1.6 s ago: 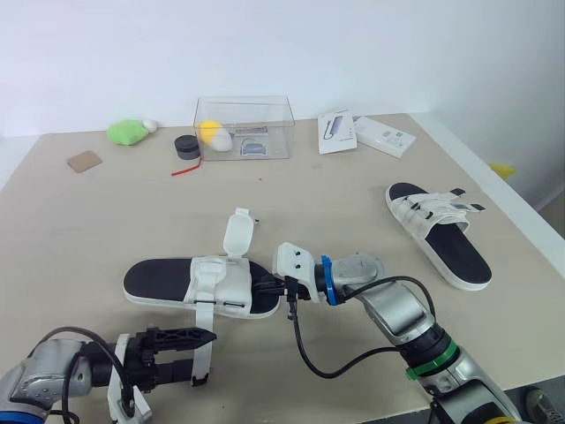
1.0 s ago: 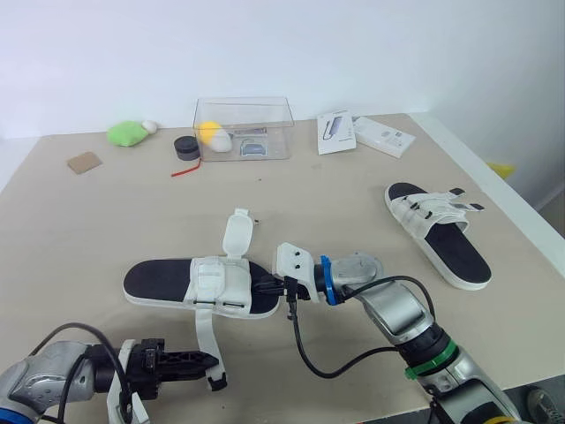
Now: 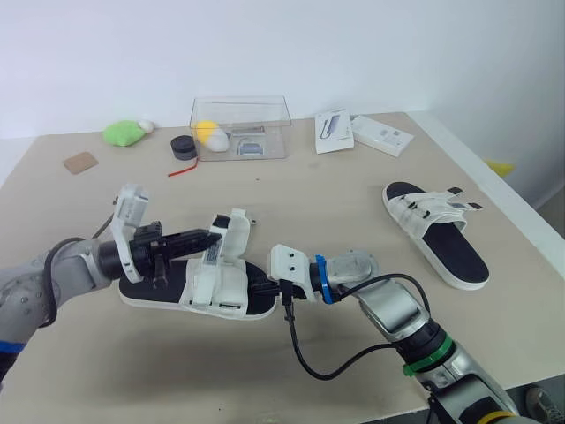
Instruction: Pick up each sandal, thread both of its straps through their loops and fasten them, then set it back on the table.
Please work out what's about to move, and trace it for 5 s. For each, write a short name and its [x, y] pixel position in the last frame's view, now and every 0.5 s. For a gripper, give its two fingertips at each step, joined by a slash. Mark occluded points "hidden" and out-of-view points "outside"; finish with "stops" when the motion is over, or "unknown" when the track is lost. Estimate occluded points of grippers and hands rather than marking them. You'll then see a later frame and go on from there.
left gripper: [220, 237]/[222, 235] [215, 238]/[217, 236] [211, 241]/[213, 239] [207, 252]/[210, 250] [204, 252]/[210, 256] [193, 224]/[206, 234] [195, 197]/[206, 206] [222, 209]/[227, 223] [239, 209]/[240, 222] [248, 202]/[247, 207] [245, 216]/[252, 236]

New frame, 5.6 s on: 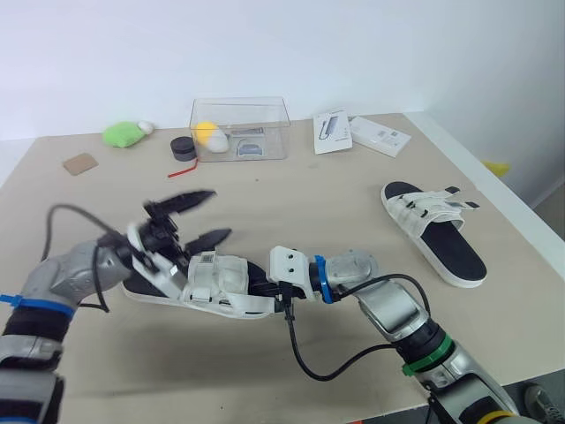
left gripper: [216, 193]/[232, 231] [209, 190]/[227, 237] [246, 243]/[244, 291] [246, 255]/[237, 305] [247, 258]/[235, 308] [237, 280]/[219, 331] [220, 281]/[214, 334] [201, 334]/[204, 383] [224, 345]/[232, 372] [231, 314]/[233, 315] [228, 269]/[231, 268]

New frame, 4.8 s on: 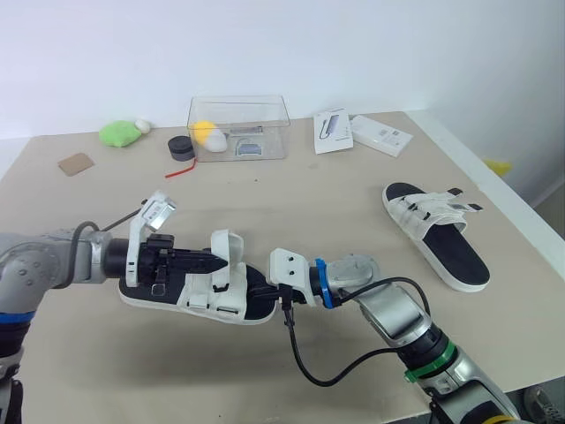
left gripper: [226, 263]/[229, 262] [232, 276]/[235, 277] [235, 278]/[238, 280] [235, 282]/[238, 284] [232, 287]/[235, 289] [231, 288]/[233, 290] [230, 287]/[232, 289] [230, 286]/[232, 288] [233, 288]/[236, 290] [227, 303]/[230, 306] [224, 315]/[227, 322]

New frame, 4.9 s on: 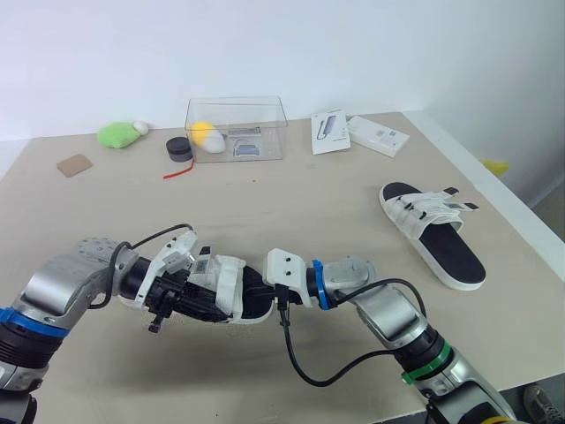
white sandal with black insole: [197, 291] [197, 291] [197, 291] [198, 290] [200, 290] [198, 291] [198, 291] [198, 291] [193, 308] [195, 306] [196, 304]
left gripper: [225, 314]/[228, 318] [222, 315]/[226, 339] [218, 316]/[224, 360] [220, 315]/[230, 352] [222, 312]/[237, 340] [226, 345]/[229, 349] [200, 341]/[208, 369] [176, 323]/[186, 374] [194, 319]/[196, 360] [191, 318]/[194, 356] [198, 323]/[200, 358]

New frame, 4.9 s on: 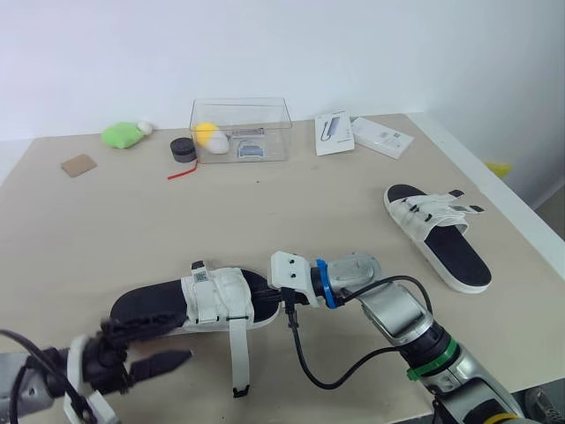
left gripper: [188, 318]/[192, 353] [237, 342]/[228, 375] [261, 360]/[252, 392] [265, 360]/[262, 364] [252, 283]/[253, 283] [241, 255]/[244, 254] [232, 259]/[235, 258] [223, 261]/[227, 262] [212, 253]/[225, 264] [201, 246]/[223, 267] [193, 255]/[204, 287]
right gripper: [252, 294]/[252, 299] [253, 295]/[253, 299] [254, 295]/[254, 299] [253, 294]/[253, 299] [251, 293]/[251, 297] [250, 292]/[250, 297] [250, 292]/[250, 297] [249, 292]/[249, 297] [248, 293]/[248, 297] [247, 293]/[247, 298] [268, 267]/[266, 280]

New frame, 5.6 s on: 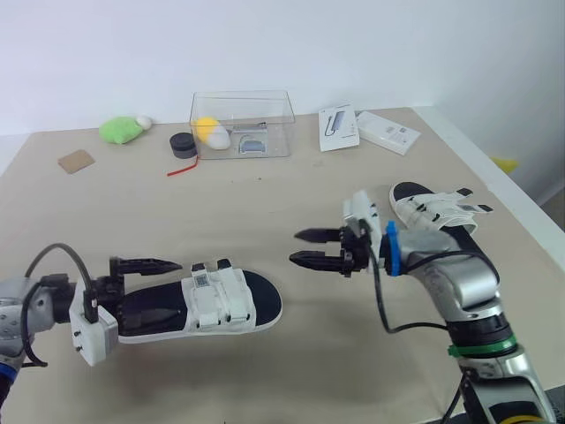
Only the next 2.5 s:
white sandal with black insole: [194, 306] [160, 278] [125, 250] [106, 239] [96, 239] [96, 239]
left gripper: [183, 267]/[181, 312] [158, 240]/[160, 271] [133, 214]/[140, 230] [113, 200]/[127, 217] [95, 194]/[118, 223] [80, 187]/[104, 217]
right gripper: [294, 235]/[289, 258] [287, 212]/[279, 244] [280, 189]/[270, 230] [276, 181]/[266, 226] [275, 184]/[264, 228] [274, 189]/[265, 233]

